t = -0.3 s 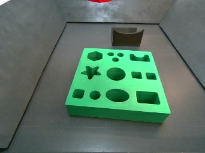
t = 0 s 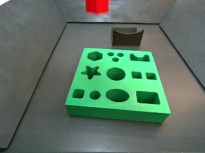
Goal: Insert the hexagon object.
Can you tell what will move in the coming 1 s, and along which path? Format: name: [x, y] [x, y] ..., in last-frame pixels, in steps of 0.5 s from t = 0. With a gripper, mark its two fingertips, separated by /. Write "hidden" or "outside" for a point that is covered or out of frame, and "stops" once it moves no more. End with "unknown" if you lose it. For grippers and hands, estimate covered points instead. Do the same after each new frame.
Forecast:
red hexagonal peg: [97, 2] [95, 16] [95, 33]
robot gripper: outside [84, 9]/[107, 9] [85, 28]/[105, 29]

